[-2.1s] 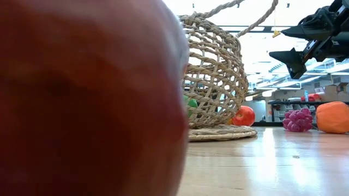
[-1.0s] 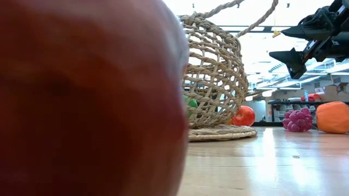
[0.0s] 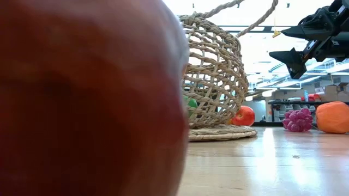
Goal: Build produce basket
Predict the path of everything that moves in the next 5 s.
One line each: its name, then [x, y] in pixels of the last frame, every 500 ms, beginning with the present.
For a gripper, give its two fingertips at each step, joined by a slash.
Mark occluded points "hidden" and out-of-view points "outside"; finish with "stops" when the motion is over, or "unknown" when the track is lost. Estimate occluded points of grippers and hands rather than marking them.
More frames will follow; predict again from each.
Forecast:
pale green pear: hidden hidden hidden [178, 1] [197, 11] [194, 50] [201, 82] [202, 105] [201, 112] stops
robot's left gripper: outside [132, 0]/outside [156, 6]/outside [182, 5]/[186, 3] [202, 14]/[197, 24] [202, 53]/[195, 62] [206, 79]/[197, 87] [210, 84]/[197, 95] [204, 48]/[196, 62] [180, 14]/[188, 23] outside

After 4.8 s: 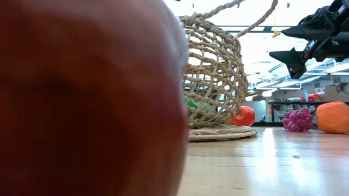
robot's left gripper: outside outside outside [70, 56]/[66, 51] [43, 76]/[37, 76] [32, 91]/[21, 95] [37, 103]/[27, 110] [42, 108]/[42, 114] [35, 115]/[27, 125] [33, 116]/[26, 125] [42, 108]/[35, 117]

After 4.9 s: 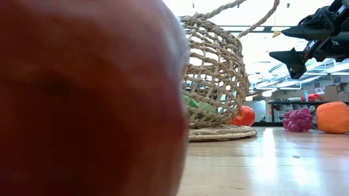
robot's left gripper: [37, 114]/[30, 123] [73, 79]/[71, 90] [101, 49]/[105, 58] [131, 15]/[139, 10] [153, 1]/[153, 0] [166, 2]/[149, 18] [165, 3]/[150, 18] [161, 7]/[160, 8] outside outside outside

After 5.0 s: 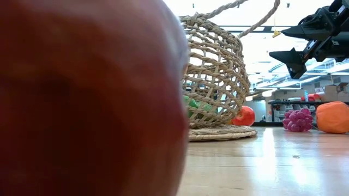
bright green pepper: [183, 108] [183, 108] [183, 108] [183, 108] [184, 108] [185, 108] [185, 108] [192, 109] [201, 108] [203, 107] [203, 106]
pale green pear: [201, 112] [201, 112] [201, 112] [201, 112] [202, 112] [203, 112] [203, 112] [210, 110] [220, 107] stops
dark red apple: hidden [191, 4] [190, 39] [190, 53] [176, 63] [176, 66] [175, 69] [174, 71] [178, 89] [178, 90] [177, 93]
robot's left gripper: outside [194, 13]/outside [203, 41]/[193, 51] [205, 56]/[187, 66] [185, 70]/[170, 76] [171, 84]/[162, 88] [166, 95]/[157, 99] [170, 94]/[167, 100] [183, 93]/[183, 100] [184, 93]/[183, 100] [191, 95]/[196, 98]

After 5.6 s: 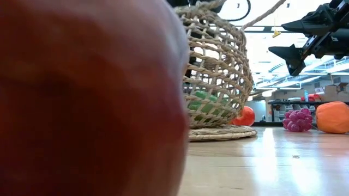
robot's left gripper: [190, 72]/[191, 83] [185, 45]/[188, 56] [187, 4]/outside outside [117, 29]/[120, 22] [105, 50]/[116, 51] [111, 83]/[126, 81] [128, 101]/[141, 98] [128, 114]/[141, 113] [129, 113]/[139, 113] [135, 82]/[145, 79]

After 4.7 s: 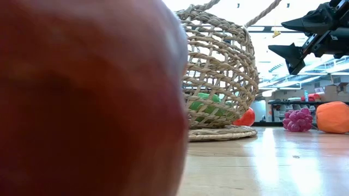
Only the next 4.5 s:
olive green pear: hidden hidden hidden hidden [172, 0] [172, 0] hidden hidden hidden [193, 62]
robot's left gripper: [130, 106]/[140, 105] [139, 63]/[149, 57] [149, 34]/[156, 21] [166, 0]/outside outside outside/[168, 0] outside outside/[189, 12] [205, 29]/[197, 51] [198, 51]/[194, 68]

